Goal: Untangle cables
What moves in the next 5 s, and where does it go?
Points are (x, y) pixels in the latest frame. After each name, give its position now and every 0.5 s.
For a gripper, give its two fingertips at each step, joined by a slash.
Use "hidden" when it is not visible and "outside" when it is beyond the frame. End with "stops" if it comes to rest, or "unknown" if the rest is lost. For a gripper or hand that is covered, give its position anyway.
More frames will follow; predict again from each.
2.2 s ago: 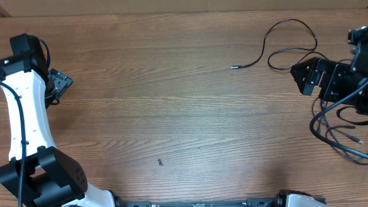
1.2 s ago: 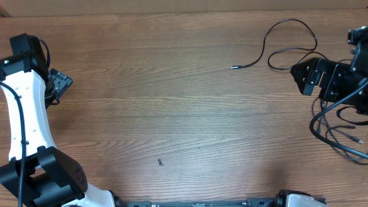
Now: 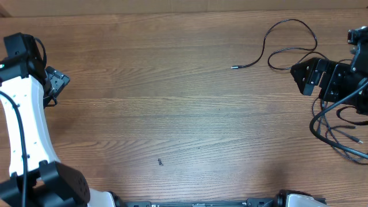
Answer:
robot's left gripper: (38, 113)/(58, 87) (45, 102)/(68, 76) (49, 100)/(76, 72) (42, 106)/(70, 76) (37, 111)/(65, 81) (29, 122)/(57, 90) (46, 135)/(72, 106) (64, 125)/(80, 105) (69, 119)/(92, 110) (73, 116)/(102, 113) (80, 116)/(110, 114)

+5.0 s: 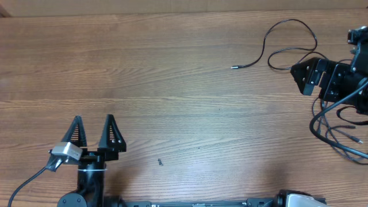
robot's left gripper: (80, 116)/(110, 114) (87, 116)/(115, 114) (94, 118)/(121, 115) (97, 121)/(122, 116) (99, 126)/(124, 119) (100, 128)/(125, 121) (91, 116)/(118, 113) (98, 123)/(126, 119) (98, 121)/(129, 121) stops

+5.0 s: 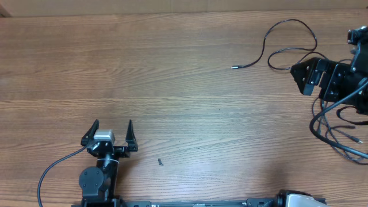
robot's right gripper: (293, 73)/(329, 78) (293, 73)/(329, 78) (299, 65)/(338, 70) (309, 69)/(355, 64) (273, 86)/(309, 70) (260, 113)/(292, 99) (257, 120)/(287, 109) (256, 121)/(285, 113) stops

